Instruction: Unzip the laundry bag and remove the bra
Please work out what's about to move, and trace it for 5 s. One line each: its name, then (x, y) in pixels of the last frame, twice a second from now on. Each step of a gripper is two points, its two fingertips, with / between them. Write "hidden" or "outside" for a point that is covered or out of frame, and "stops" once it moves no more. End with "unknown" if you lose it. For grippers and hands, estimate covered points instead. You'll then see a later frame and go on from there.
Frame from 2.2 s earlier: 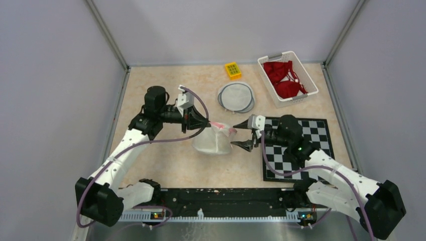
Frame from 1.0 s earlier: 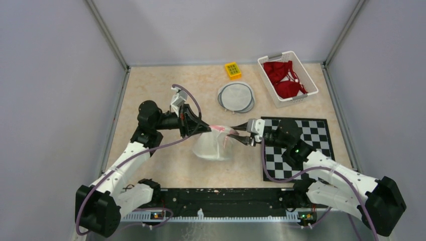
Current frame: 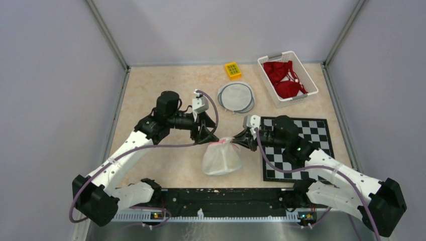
robot's left gripper: (217, 127)/(219, 139) (221, 134)/(222, 143) (221, 133)/(223, 138) (223, 137)/(223, 137) (225, 140)/(225, 140) (222, 137)/(222, 137) (221, 138)/(221, 138) (222, 139)/(222, 139) (222, 138)/(221, 139) (221, 134)/(222, 137) (221, 134)/(222, 140)
robot's right gripper: (230, 139)/(230, 139) (231, 139)/(231, 139) (231, 140)/(231, 140) (231, 140)/(231, 140) (231, 145)/(233, 134) (234, 150)/(237, 135) (227, 144)/(230, 128) (225, 146)/(227, 135) (227, 139)/(227, 139) stops

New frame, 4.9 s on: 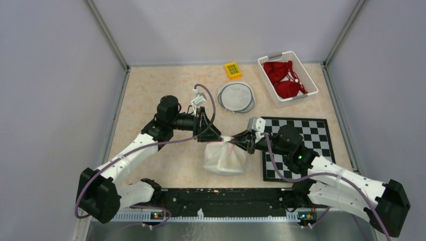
robot's left gripper: (221, 134)/(222, 139) (221, 135)/(222, 140) (223, 135)/(224, 138) (227, 137)/(226, 140) (226, 138)/(226, 140) (227, 137)/(226, 138) (224, 135)/(224, 137) (225, 137)/(225, 138) (230, 137)/(230, 138) (223, 136)/(223, 138) (226, 138)/(226, 140)

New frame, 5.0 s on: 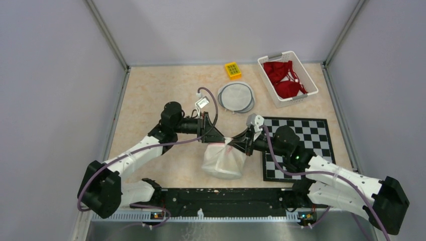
white mesh laundry bag with pink zipper: (223, 160) (223, 159) (223, 159) (224, 163) (224, 161) (221, 149) (220, 145) (221, 146) stops
robot's left gripper: (226, 138)/(226, 140) (228, 137)/(228, 138) (228, 138)/(228, 139) (228, 141)/(228, 143) (227, 140)/(227, 140) (223, 127)/(223, 127) (221, 125)/(221, 125) (223, 126)/(223, 126) stops
robot's right gripper: (226, 141)/(226, 140) (225, 139)/(226, 139) (225, 139)/(225, 139) (225, 142)/(225, 141) (226, 142)/(227, 140) (233, 141)/(236, 133) (230, 134)/(231, 131) (228, 130)/(229, 129) (229, 127)/(230, 126) stops

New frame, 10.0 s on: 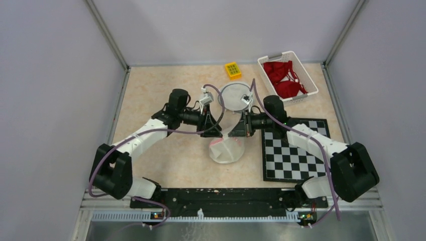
white mesh laundry bag with pink zipper: (226, 148) (229, 150) (235, 153) (236, 153) (236, 149) (234, 148) (234, 148) (234, 147) (231, 147) (228, 147) (226, 151)
robot's left gripper: (222, 130)/(223, 135) (222, 139)/(224, 145) (226, 140)/(226, 140) (225, 141)/(225, 141) (222, 138)/(222, 138) (221, 139)/(221, 139) (221, 139)/(221, 139) (222, 139)/(222, 139) (218, 137)/(218, 137) (216, 134)/(217, 137) (223, 134)/(224, 143)

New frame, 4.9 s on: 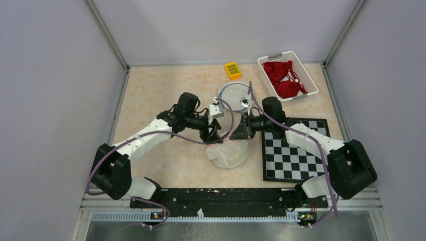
white mesh laundry bag with pink zipper: (227, 152) (225, 150) (218, 143) (220, 144) (220, 145) (219, 146) (219, 148) (220, 150) (219, 150) (218, 146) (219, 145)
robot's left gripper: (221, 129)/(223, 142) (221, 134)/(221, 134) (218, 129)/(218, 129) (213, 129)/(212, 140) (221, 135)/(220, 145) (218, 136)/(218, 136) (211, 123)/(211, 134) (224, 133)/(222, 145) (221, 134)/(221, 134) (215, 122)/(215, 122) (221, 121)/(220, 134)

